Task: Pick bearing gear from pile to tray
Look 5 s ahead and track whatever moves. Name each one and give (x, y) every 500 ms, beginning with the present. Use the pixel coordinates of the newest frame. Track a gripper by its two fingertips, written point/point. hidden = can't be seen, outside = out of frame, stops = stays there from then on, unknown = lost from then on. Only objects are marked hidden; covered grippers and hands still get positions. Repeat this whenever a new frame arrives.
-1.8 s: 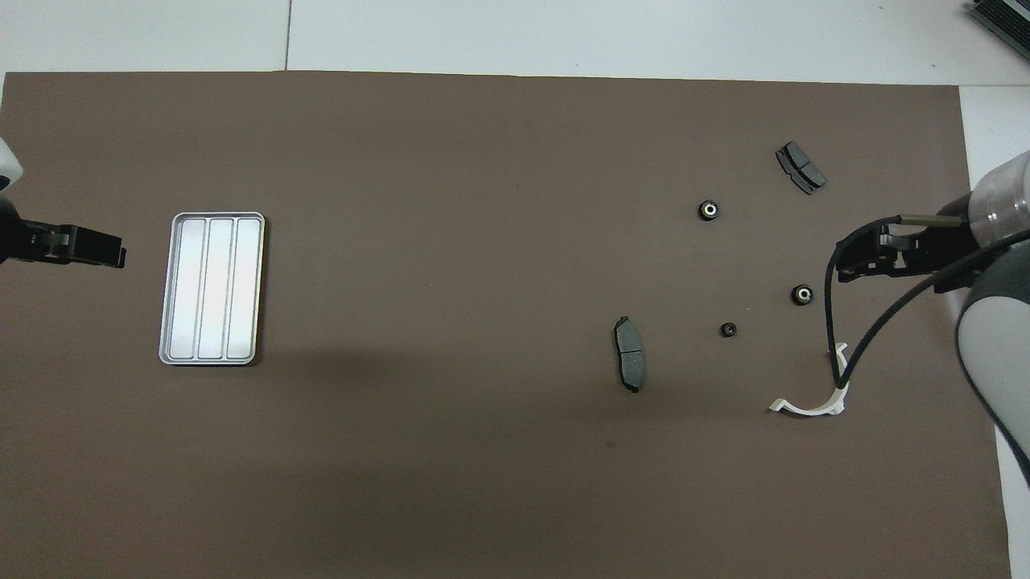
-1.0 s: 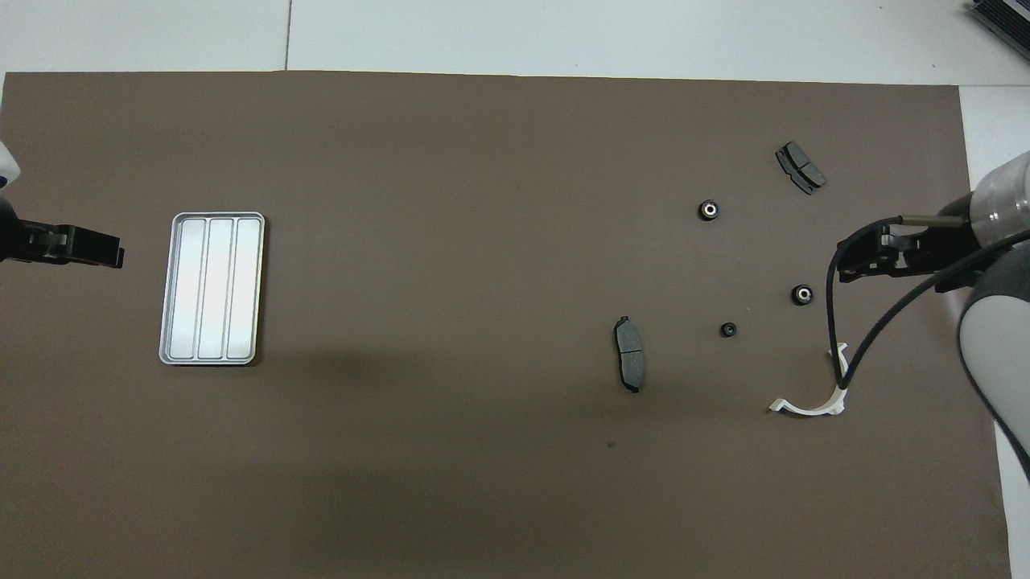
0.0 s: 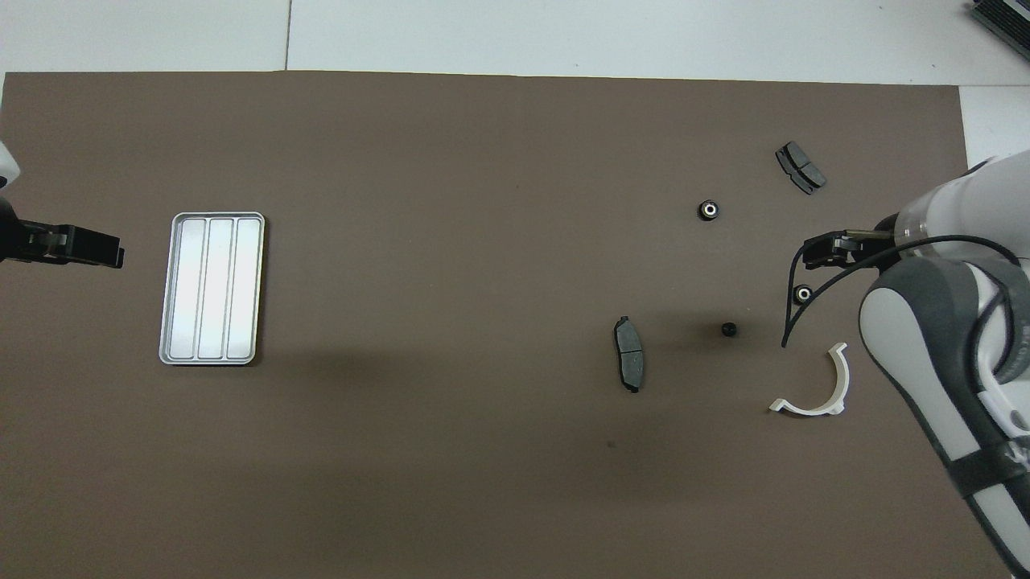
robot's right gripper: (877, 270)/(810, 262) (856, 285)/(796, 280) (838, 282)/(782, 276) (826, 289)/(780, 285) (820, 292)/(782, 289) (809, 289)/(789, 287) (752, 260)/(731, 258) (622, 267)/(601, 263) (527, 281)/(507, 275) (503, 296)/(473, 289) (539, 277)/(485, 261)

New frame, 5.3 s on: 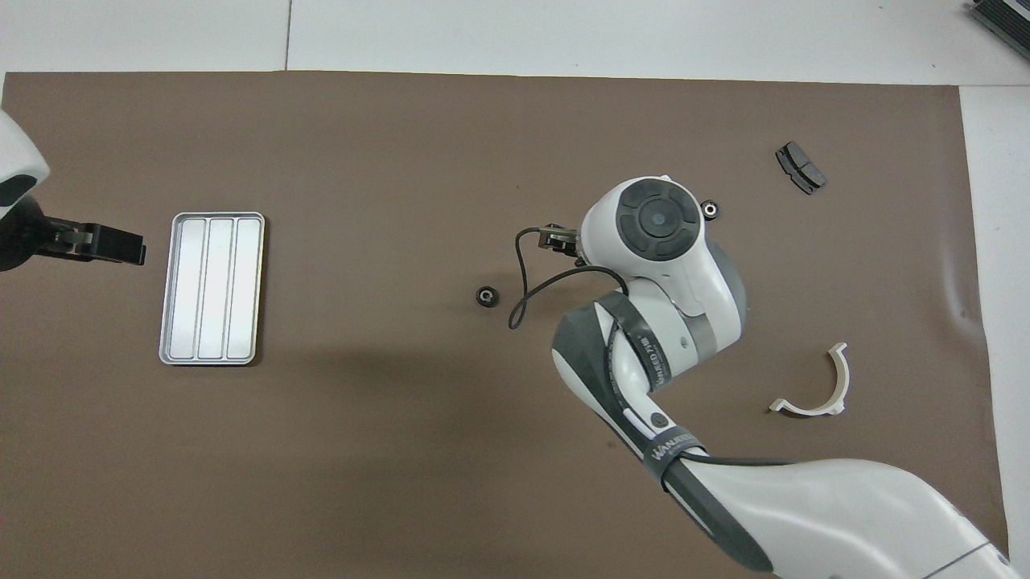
black bearing gear with silver centre: (486, 296) (486, 296) hidden hidden hidden hidden hidden hidden hidden hidden (214, 235)
robot's left gripper: (135, 252)/(50, 245) (333, 257)/(250, 253) (483, 279)/(411, 276) (528, 282)/(468, 282) (520, 281)/(464, 281) (515, 296)/(460, 296) (505, 296)/(469, 296) (497, 295)/(476, 295) (483, 280)/(462, 281) (347, 205)/(325, 209) (219, 234)/(197, 234)
robot's right gripper: (620, 259)/(562, 246) (726, 279)/(667, 278) (750, 303)/(694, 303) (746, 314)/(698, 314) (744, 324)/(704, 325) (746, 323)/(722, 323) (743, 323)/(723, 323) (738, 324)/(724, 324) (737, 307)/(723, 307) (679, 275)/(665, 275) (558, 276)/(544, 273)

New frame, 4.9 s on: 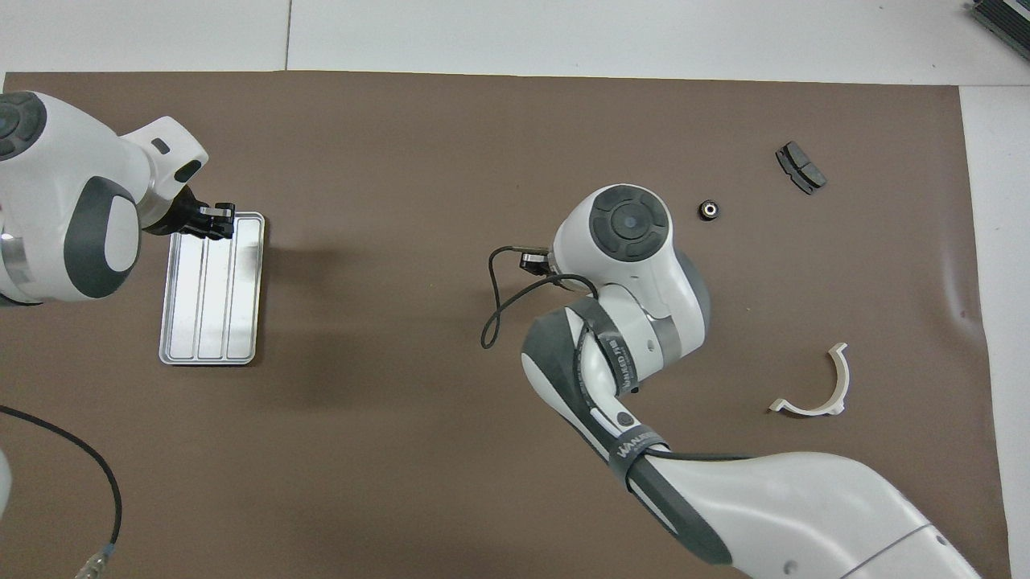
black bearing gear with silver centre: (214, 232) (218, 262) (219, 272) hidden (219, 272) (219, 272) (219, 272) (219, 272) hidden (219, 272) (219, 272)
small black gear: hidden hidden (494, 304) (494, 304) (494, 304) (494, 304) hidden hidden hidden (251, 225) (208, 266)
robot's left gripper: (226, 228)/(203, 228) (224, 268)/(198, 267) (244, 239)/(184, 237) (388, 237)/(329, 244) (494, 274)/(444, 274) (510, 288)/(468, 286) (511, 302)/(478, 299) (501, 302)/(487, 301) (464, 262)/(449, 262) (296, 217)/(281, 217) (180, 265)/(166, 262)
robot's right gripper: (570, 275)/(556, 273) (504, 290)/(491, 288) (524, 290)/(484, 283) (599, 242)/(544, 231) (698, 202)/(643, 194) (729, 200)/(676, 192) (725, 208)/(680, 201) (709, 209)/(690, 206) (699, 205)/(679, 203) (610, 228)/(589, 225) (536, 268)/(516, 266)

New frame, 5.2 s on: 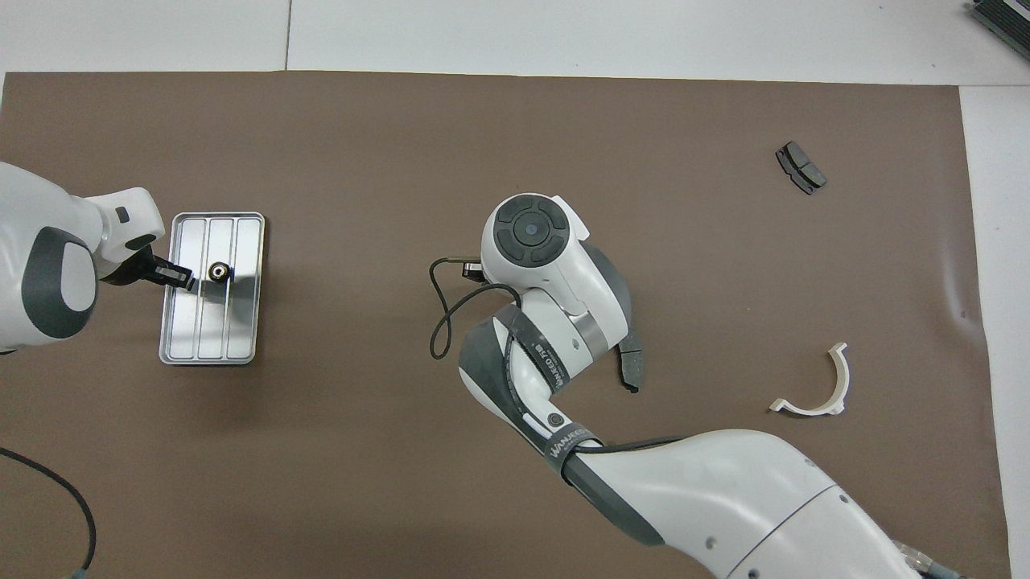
black bearing gear with silver centre: hidden hidden (497, 307) (497, 307) hidden hidden hidden hidden (291, 232) (253, 265) (224, 308)
robot's left gripper: (184, 280)/(170, 276) (223, 256)/(172, 244) (369, 229)/(311, 234) (484, 259)/(431, 263) (518, 296)/(473, 294) (518, 308)/(480, 306) (508, 305)/(488, 304) (492, 285)/(471, 285) (361, 220)/(339, 222) (238, 263)/(216, 259) (239, 308)/(207, 300)
robot's right gripper: (522, 280)/(501, 278) (514, 303)/(485, 301) (566, 262)/(509, 254) (714, 224)/(650, 211) (838, 223)/(764, 211) (942, 236)/(858, 223) (954, 271)/(867, 257) (949, 271)/(862, 258) stops

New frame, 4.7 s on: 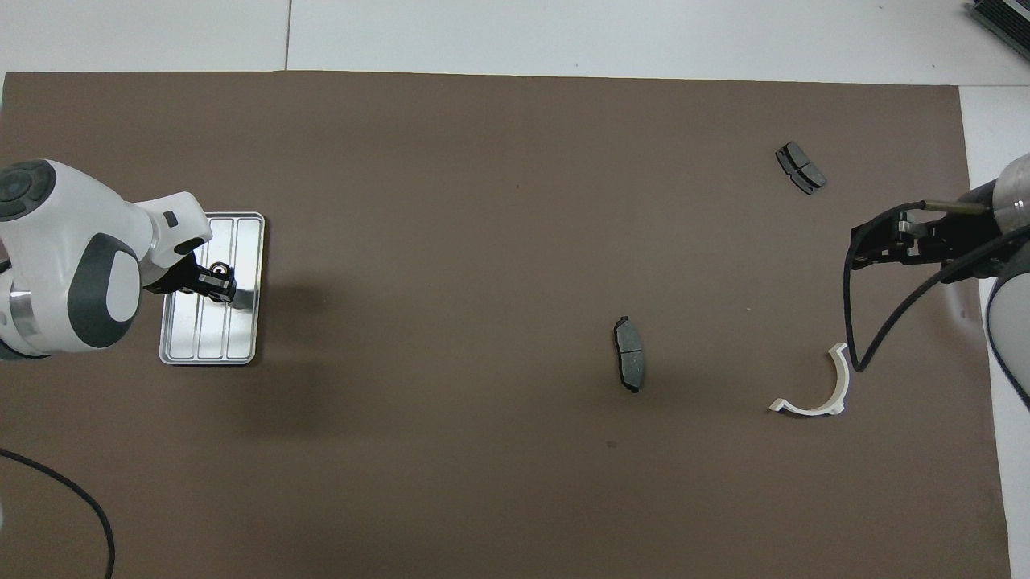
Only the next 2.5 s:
robot's left gripper: (226, 292)/(206, 287) (242, 305)/(192, 291) (196, 275)/(130, 263) (98, 259)/(11, 246) (110, 225)/(22, 209) (122, 221)/(33, 218)

